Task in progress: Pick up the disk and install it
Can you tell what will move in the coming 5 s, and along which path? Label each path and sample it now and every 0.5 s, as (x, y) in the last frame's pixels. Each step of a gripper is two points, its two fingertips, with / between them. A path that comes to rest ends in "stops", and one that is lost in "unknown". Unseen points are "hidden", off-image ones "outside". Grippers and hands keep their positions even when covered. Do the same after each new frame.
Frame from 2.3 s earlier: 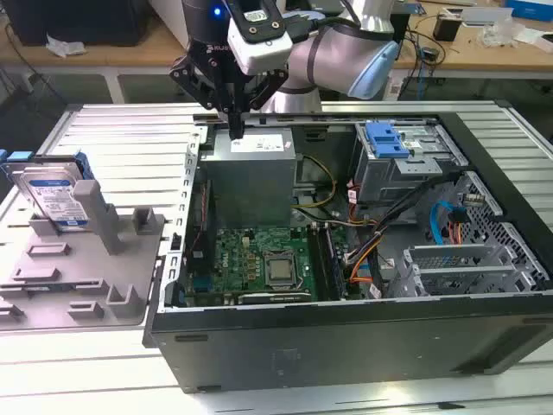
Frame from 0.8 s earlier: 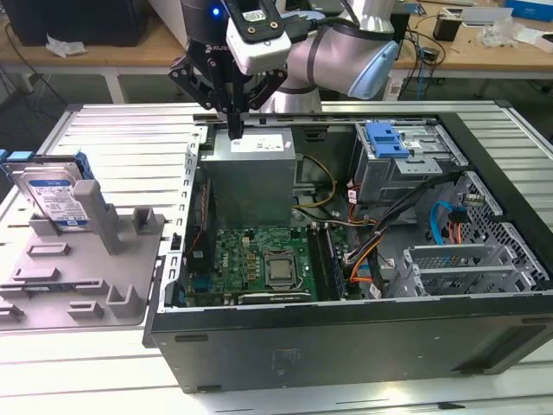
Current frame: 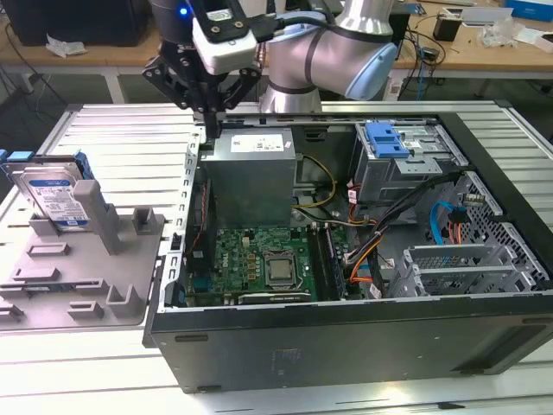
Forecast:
gripper: (217, 138)/(216, 138) (203, 138)/(202, 138) (187, 138)/(187, 138) (167, 138)/(167, 138) (152, 138)/(151, 138) (136, 138)/(135, 138) (116, 138)/(116, 138) (99, 138)/(98, 138) (84, 138)/(84, 138) (69, 137)/(69, 137) (58, 135)/(57, 135)

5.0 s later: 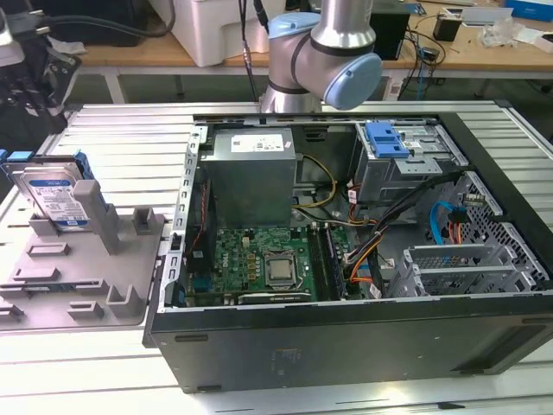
gripper: (58, 135)/(57, 135) (46, 134)/(46, 134) (37, 132)/(37, 132) (28, 130)/(28, 130) (24, 129)/(23, 129) stops

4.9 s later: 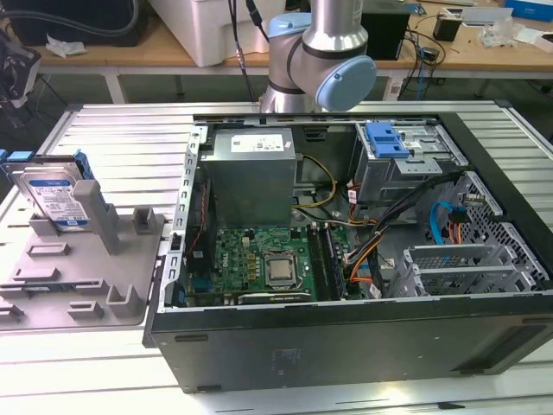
gripper: (23, 128)/(23, 128) (23, 128)/(23, 128) (28, 128)/(18, 128) (30, 128)/(14, 128) (34, 127)/(8, 127) (34, 127)/(8, 128) (34, 126)/(7, 128) (34, 126)/(6, 129) (33, 126)/(5, 130) (31, 126)/(3, 131) (31, 126)/(2, 133)

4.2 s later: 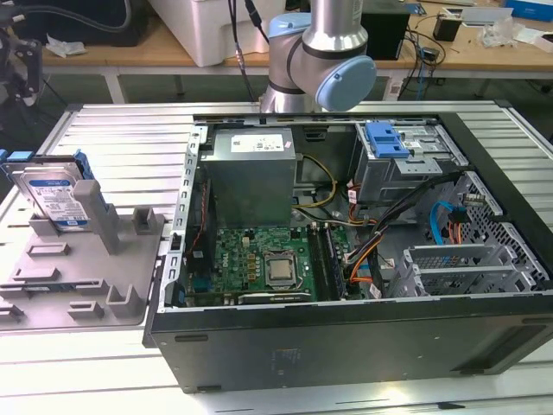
gripper: (33, 126)/(5, 130) (31, 126)/(2, 132) (30, 126)/(2, 134) (30, 126)/(2, 135) (29, 126)/(2, 137) (28, 126)/(2, 138) (26, 127)/(2, 139) (25, 127)/(3, 141) stops

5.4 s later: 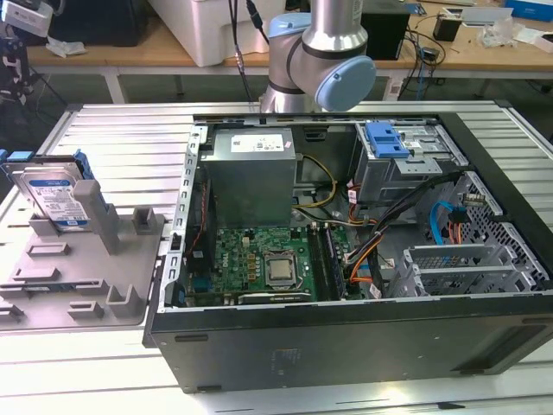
gripper: (22, 129)/(4, 144) (22, 129)/(6, 144) (23, 130)/(9, 145) (23, 131)/(10, 146) (22, 132)/(11, 147) (21, 132)/(12, 147) (17, 134)/(8, 148) (17, 134)/(9, 149) (19, 136)/(10, 151) stops

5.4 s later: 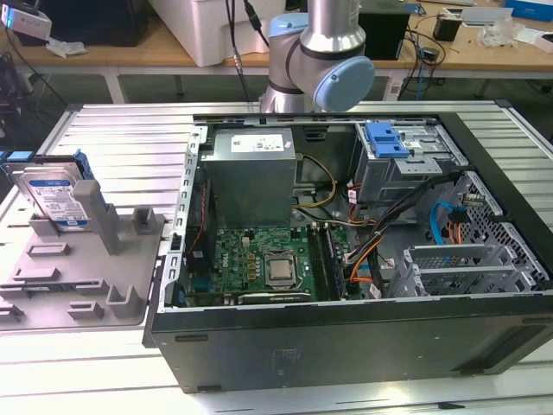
gripper: (20, 141)/(11, 156) (19, 142)/(10, 157) (19, 143)/(9, 158) (20, 143)/(10, 159) (21, 144)/(11, 159) (21, 145)/(11, 160) (21, 146)/(10, 162) (21, 148)/(11, 164) (23, 150)/(13, 166) stops

